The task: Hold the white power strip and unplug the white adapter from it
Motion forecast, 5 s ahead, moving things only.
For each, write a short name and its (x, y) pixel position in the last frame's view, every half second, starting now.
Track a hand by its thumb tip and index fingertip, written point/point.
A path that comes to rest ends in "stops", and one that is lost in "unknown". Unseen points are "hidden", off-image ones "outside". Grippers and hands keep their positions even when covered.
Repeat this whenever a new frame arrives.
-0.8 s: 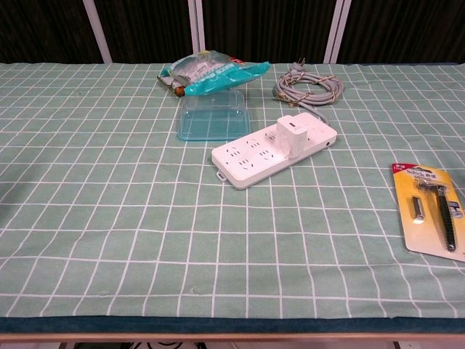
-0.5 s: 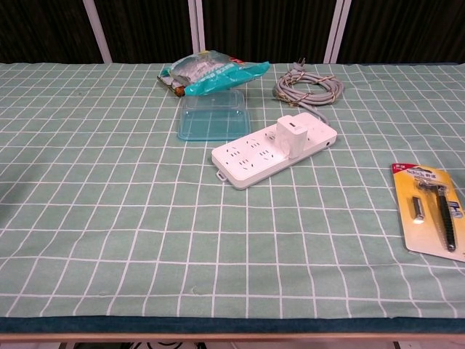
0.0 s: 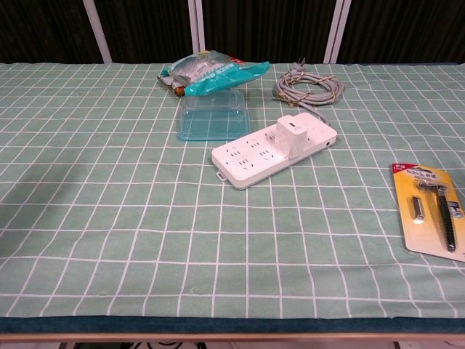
left hand: outside (60, 140)/(107, 85) (145, 168)/(186, 125) (214, 193)/(250, 159) (219, 200)/(252, 168) (220, 201)/(253, 168) stops
right hand: outside outside outside (423, 107)/(387, 10) (364, 108)/(325, 29) (342, 136)/(304, 90) (319, 146)/(286, 106) (310, 152)/(279, 115) (305, 160)/(279, 127) (302, 162)/(278, 132) (295, 159)/(279, 134)

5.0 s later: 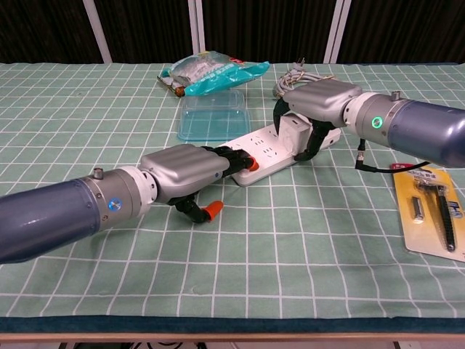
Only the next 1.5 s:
white adapter: (294, 135) (295, 131) (298, 109) (342, 68)
left hand: (222, 204)/(256, 169) (223, 205)/(256, 169) (222, 207)/(254, 171) (218, 152)/(251, 103)
right hand: (295, 159)/(279, 134) (296, 156)/(280, 131) (299, 135)/(282, 109) (339, 97)/(323, 67)

